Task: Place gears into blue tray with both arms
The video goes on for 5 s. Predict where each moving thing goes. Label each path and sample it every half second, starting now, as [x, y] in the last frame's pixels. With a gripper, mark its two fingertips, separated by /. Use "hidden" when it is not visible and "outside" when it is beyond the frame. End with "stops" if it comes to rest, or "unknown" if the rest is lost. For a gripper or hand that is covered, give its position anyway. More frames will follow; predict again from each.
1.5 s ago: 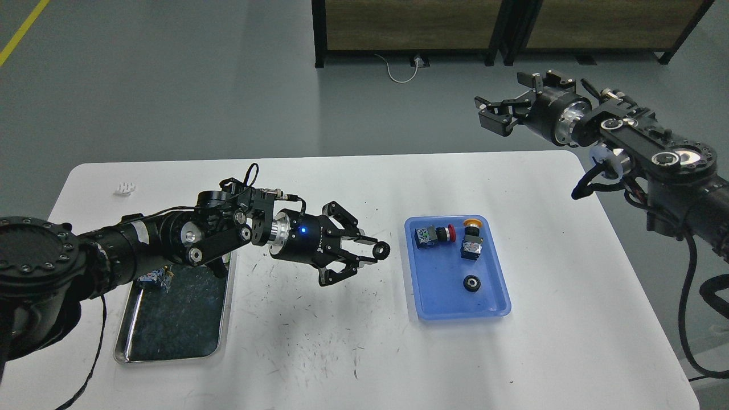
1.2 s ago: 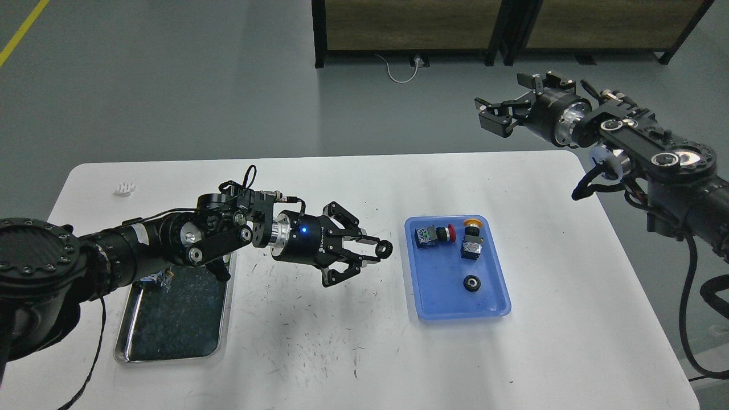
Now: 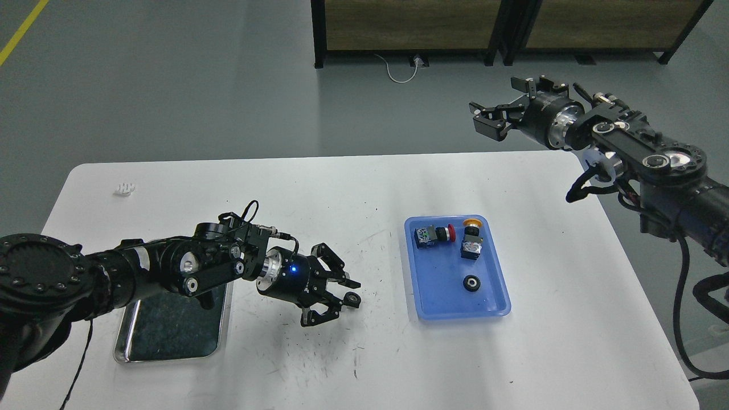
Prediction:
robot's left gripper: [360, 297]/[347, 298] [366, 295]/[338, 300] [346, 198]/[321, 219] [157, 77]/[147, 115] [76, 38]/[71, 81] [42, 24]/[39, 70] [20, 8]/[18, 56] [10, 4]/[9, 53] [9, 2]/[8, 51] outside/[2, 47] outside
robot's right gripper: [501, 60]/[507, 101] [501, 60]/[507, 101] [480, 81]/[490, 119] [392, 147]/[411, 179] [317, 230]/[346, 253] [312, 265]/[345, 283] [315, 280]/[349, 294] [321, 282]/[355, 295] [323, 287]/[352, 298] [333, 288]/[357, 297] [337, 293]/[354, 299]

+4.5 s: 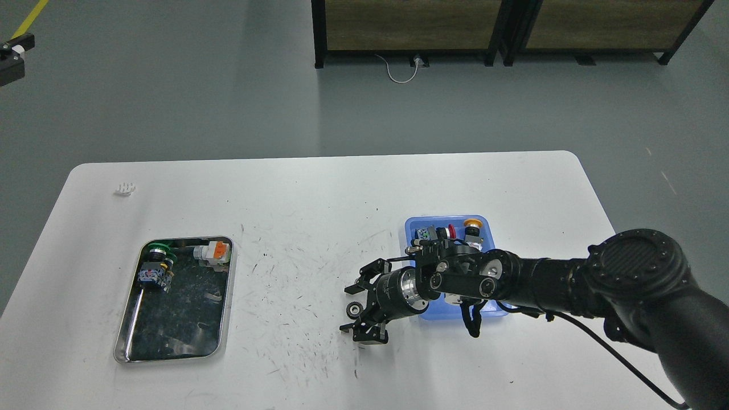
small black gear: [355, 310] [355, 310] [355, 311] [360, 302] [410, 264] [432, 262] [436, 276] stops
robot's left gripper: outside/[2, 47] outside outside outside outside outside outside outside outside/[44, 40] outside/[125, 33] outside/[135, 26]
robot's right gripper: [333, 288]/[357, 297] [337, 293]/[354, 299] [342, 294]/[355, 298] [341, 280]/[352, 285] [400, 239]/[409, 245] [424, 244]/[434, 251] [423, 247]/[449, 265] [418, 154]/[439, 183] [518, 4]/[517, 50] outside outside

